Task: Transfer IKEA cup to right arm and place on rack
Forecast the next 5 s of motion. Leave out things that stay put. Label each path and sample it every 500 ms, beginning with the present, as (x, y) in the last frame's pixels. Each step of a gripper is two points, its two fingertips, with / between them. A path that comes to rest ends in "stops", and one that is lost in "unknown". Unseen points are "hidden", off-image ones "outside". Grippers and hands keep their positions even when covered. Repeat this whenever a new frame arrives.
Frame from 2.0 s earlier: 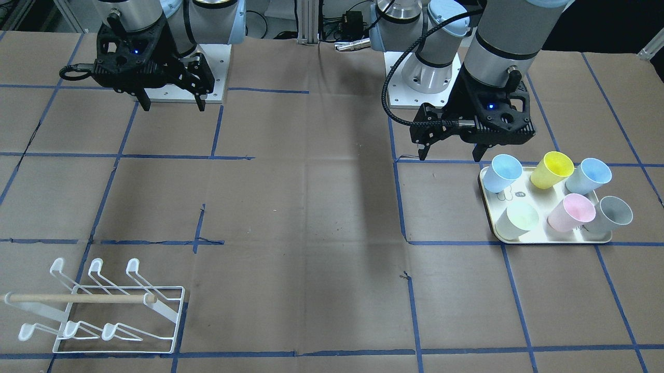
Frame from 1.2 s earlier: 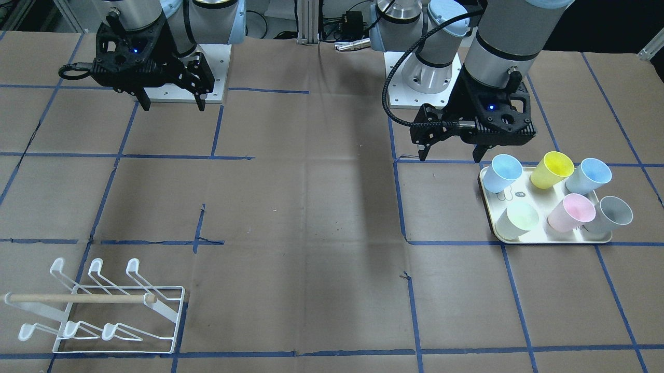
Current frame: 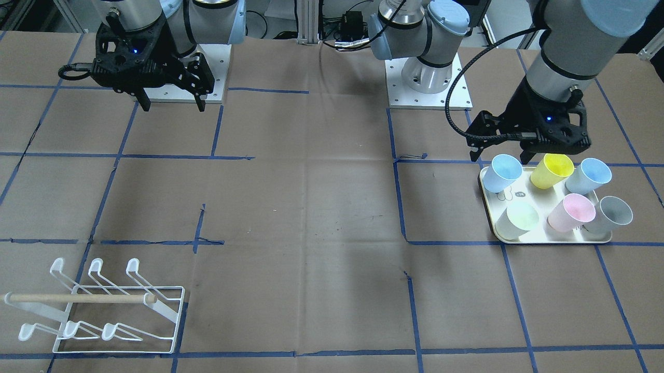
white cup: (517, 220) (517, 220) (517, 220) (517, 220) (517, 220) (517, 220) (517, 220) (518, 220) (530, 216) (555, 210) (553, 213)
robot's left gripper: (521, 161)/(475, 159) (556, 159)/(514, 156) (547, 166)/(507, 164) (536, 184)/(498, 183) (527, 199)/(491, 199) (522, 207)/(487, 206) (523, 212)/(491, 211) (511, 214)/(502, 214) (517, 211)/(516, 211) (549, 200)/(548, 200) (552, 198)/(551, 198)
robot's right gripper: (202, 109)/(152, 109) (202, 110)/(152, 109) (203, 110)/(153, 110) (203, 110)/(154, 110) (203, 110)/(154, 110) (203, 111)/(154, 111) (203, 111)/(154, 111) (203, 111)/(154, 111) (206, 116)/(157, 116) (257, 137)/(215, 151) (295, 137)/(262, 158)

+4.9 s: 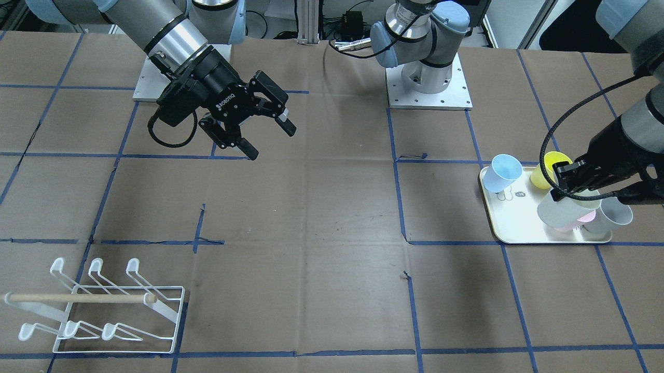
white cup: (561, 209) (517, 229) (472, 249) (427, 265) (377, 257) (338, 242) (326, 236) (321, 232) (315, 229) stops
robot's left gripper: (556, 197)/(555, 197) (533, 214)/(532, 214) (482, 236)/(481, 236) (420, 239)/(419, 238) (374, 234)/(373, 233) (336, 218)/(335, 217) (314, 207)/(313, 206) stops
robot's right gripper: (291, 135)/(257, 156) (291, 161)/(271, 178) (278, 185)/(273, 196) (252, 188)/(252, 196) (251, 188)/(251, 194) (250, 188)/(250, 195) (256, 199)/(256, 204) (276, 209)/(273, 214) (289, 221)/(284, 224) (296, 233)/(291, 234) (305, 241)/(298, 241)

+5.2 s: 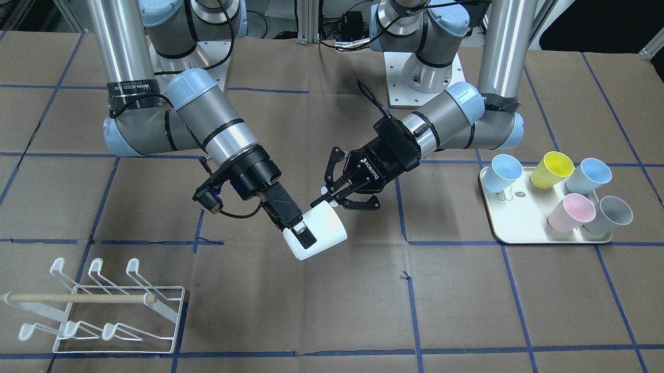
white cup: (315, 230) (316, 230) (316, 230) (316, 230) (316, 230) (307, 235) (280, 247) (252, 261) (187, 286) (123, 312) (90, 327)
robot's left gripper: (312, 209)/(312, 208) (312, 209)/(311, 208) (312, 209)/(311, 208) (313, 210)/(312, 208) (323, 221)/(306, 197) (344, 221)/(315, 182) (405, 212)/(368, 175) (435, 238)/(396, 212) (435, 248)/(393, 237) (450, 206)/(404, 205) (473, 173)/(425, 175)
robot's right gripper: (310, 244)/(302, 243) (312, 245)/(304, 245) (313, 248)/(306, 247) (314, 249)/(308, 248) (314, 248)/(308, 248) (313, 250)/(307, 249) (298, 258)/(294, 257) (248, 280)/(241, 282) (193, 296)/(168, 306) (120, 316)/(82, 326) (98, 340)/(52, 350)

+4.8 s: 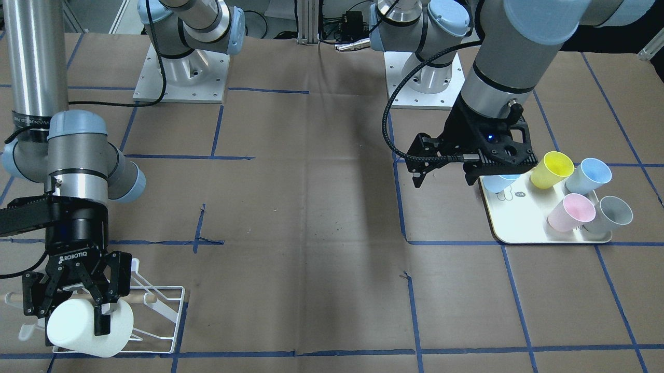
white cup: (89, 325) (91, 329) (94, 333) (97, 336) (106, 337) (116, 338) stops
robot's left gripper: (465, 184)/(417, 186) (477, 167)/(428, 170) (496, 159)/(448, 161) (526, 148)/(484, 149) (535, 141)/(498, 141) (528, 144)/(492, 142) (515, 157)/(480, 155) (510, 165)/(477, 163) (508, 166)/(475, 165) (503, 167)/(477, 166) (491, 167)/(490, 167)
robot's right gripper: (100, 333)/(57, 343) (96, 345)/(49, 355) (99, 347)/(53, 357) (110, 344)/(66, 353) (119, 339)/(72, 349) (125, 332)/(65, 346) (133, 315)/(67, 338) (130, 292)/(60, 319) (167, 260)/(111, 290) (222, 236)/(183, 267) (226, 241)/(212, 260)

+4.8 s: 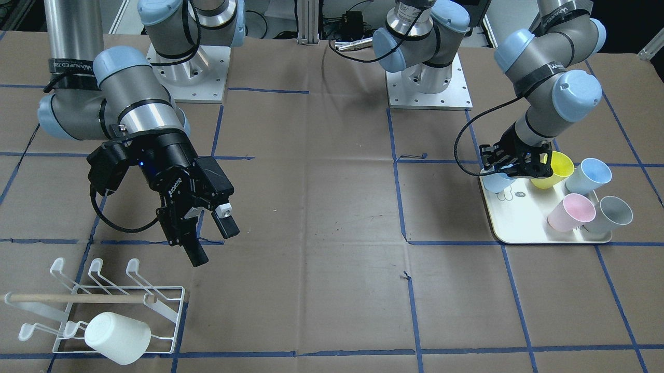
light blue cup: (500, 174) (521, 169) (541, 163) (541, 190) (530, 231) (510, 267) (457, 279) (390, 277) (358, 260) (336, 247) (335, 247)
robot's left gripper: (496, 168)/(483, 167) (498, 165)/(497, 165) (524, 156)/(523, 156) (556, 147)/(555, 147) (534, 189)/(533, 189) (504, 244)/(503, 244) (451, 259)/(450, 258) (386, 249)/(385, 248) (342, 227)/(341, 226) (331, 222)/(330, 221) (329, 221)/(328, 220)
robot's right gripper: (230, 236)/(203, 262) (230, 241)/(229, 253) (244, 238)/(249, 245) (250, 233)/(254, 240) (251, 237)/(255, 241) (257, 249)/(259, 244) (255, 249)/(257, 245) (252, 243)/(255, 243) (256, 242)/(259, 242) (285, 240)/(283, 240) (307, 247)/(301, 247)

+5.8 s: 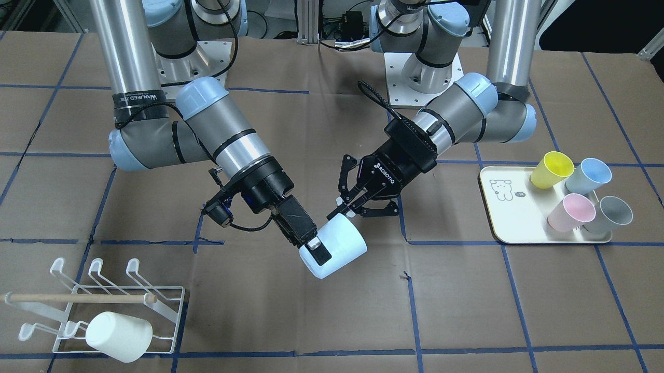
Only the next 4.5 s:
light blue cup: (333, 246) (333, 246) (333, 245) (334, 245) (334, 245) (332, 245) (331, 246) (274, 265) (188, 292) (101, 320)
robot's left gripper: (329, 222)/(328, 221) (329, 222)/(328, 221) (329, 221)/(328, 220) (329, 221)/(329, 220) (332, 224)/(327, 217) (351, 234)/(323, 204) (405, 242)/(363, 203) (461, 249)/(416, 218) (482, 262)/(432, 250) (475, 219)/(426, 219)
robot's right gripper: (325, 259)/(315, 258) (331, 262)/(321, 260) (330, 264)/(321, 262) (331, 266)/(323, 265) (331, 266)/(323, 264) (331, 266)/(324, 264) (330, 266)/(322, 265) (294, 285)/(289, 285) (221, 309)/(207, 316) (120, 334)/(81, 346)

